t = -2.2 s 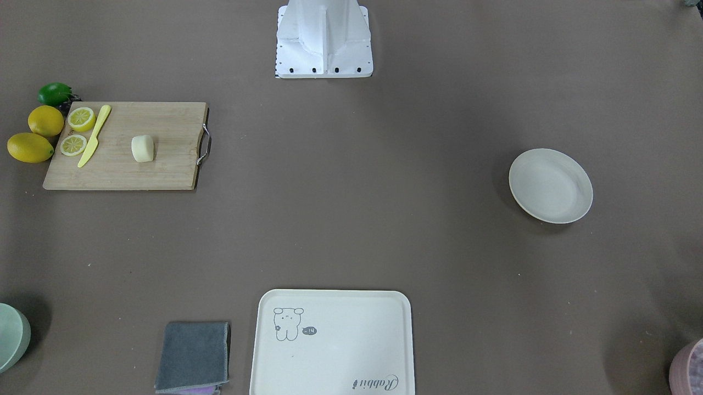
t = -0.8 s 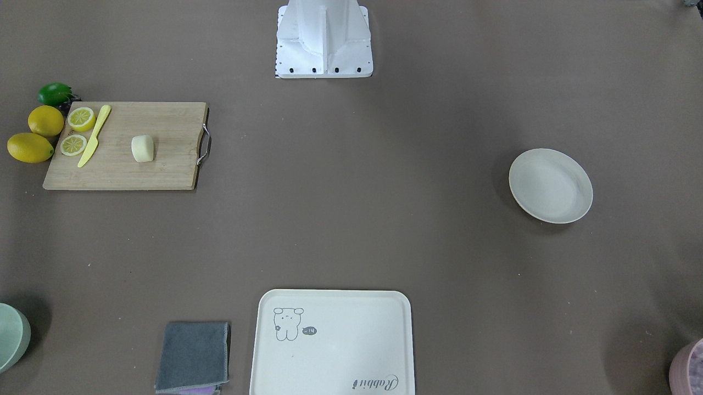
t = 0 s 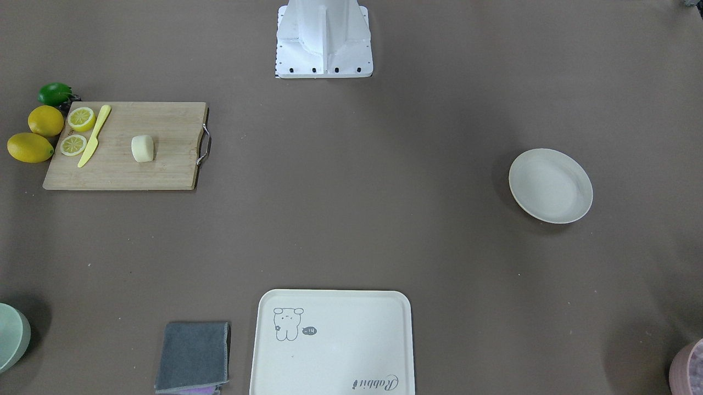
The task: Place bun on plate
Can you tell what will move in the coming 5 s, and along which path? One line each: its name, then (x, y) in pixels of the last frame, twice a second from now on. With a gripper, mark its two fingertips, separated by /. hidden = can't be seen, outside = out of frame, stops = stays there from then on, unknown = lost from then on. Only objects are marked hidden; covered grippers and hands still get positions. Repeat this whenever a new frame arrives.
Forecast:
round white plate: (550, 185) (550, 185) (550, 185) (550, 185) (550, 185) (550, 185) (547, 189) (544, 193) (535, 197) (483, 205) (410, 214)
robot's left gripper: outside outside/(671, 205) (658, 220)/(620, 204) (628, 217)/(594, 200) (609, 214)/(579, 199) (603, 216)/(578, 202) (591, 213)/(573, 203) (583, 212)/(582, 211) (577, 213)/(576, 212) (543, 227)/(541, 227) (461, 225)/(459, 224)

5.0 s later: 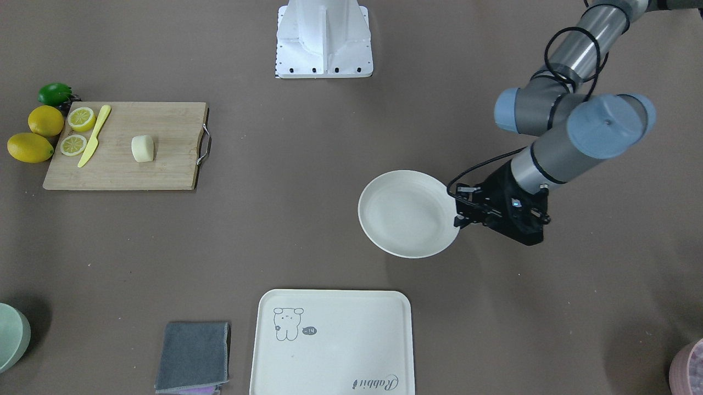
round white plate: (410, 214) (376, 203) (342, 193) (316, 184) stops
robot's left gripper: (461, 225)/(459, 224) (392, 209)/(391, 208) (360, 188)/(358, 187) (362, 185)/(343, 175) (425, 207)/(388, 189) (509, 227)/(470, 210) (584, 238)/(542, 220) (607, 245)/(563, 226) (624, 247)/(579, 229) (636, 248)/(590, 231) (637, 249)/(591, 231)
robot's right gripper: outside outside outside outside outside (39, 205)/outside (101, 188)/(56, 200) (133, 174)/(91, 183) (151, 158)/(111, 165) (156, 152)/(116, 158) (159, 147)/(120, 154)

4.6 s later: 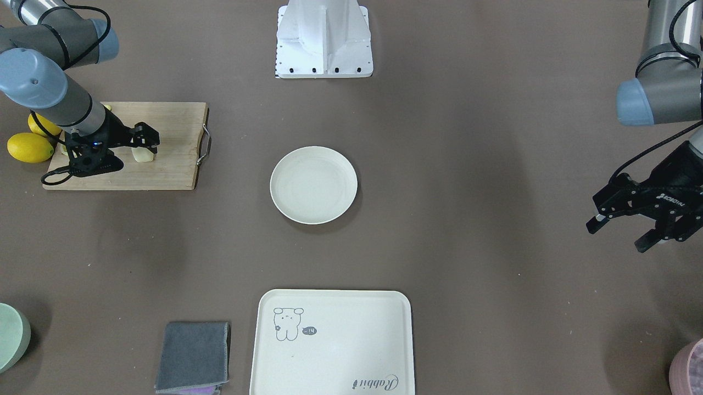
pale steamed bun: (143, 148) (143, 148) (143, 148) (144, 149) (153, 163) (183, 184) (221, 193) (271, 187) (296, 182) (311, 180) (315, 188)
robot's left gripper: (636, 248)/(590, 231) (637, 249)/(591, 231) (637, 250)/(591, 233) (635, 253)/(588, 237) (630, 250)/(583, 233) (617, 247)/(573, 229) (608, 247)/(564, 228) (602, 246)/(558, 225) stops
robot's right gripper: (155, 150)/(116, 157) (160, 147)/(121, 154) (157, 150)/(126, 156) (147, 153)/(141, 154) (150, 165)/(145, 167) (177, 190)/(173, 191) (222, 196)/(218, 198) (276, 190)/(272, 192) (306, 188)/(302, 190) (324, 175)/(308, 186) (335, 163)/(302, 185)

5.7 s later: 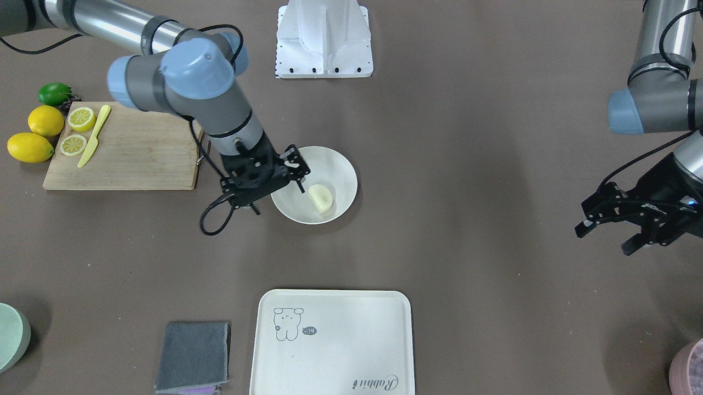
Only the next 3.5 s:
robot's left gripper: (622, 251)/(578, 234) outside/(664, 248) outside outside outside outside outside outside
robot's right gripper: (302, 193)/(261, 213) (178, 239)/(127, 260) (40, 266)/outside outside outside outside outside outside

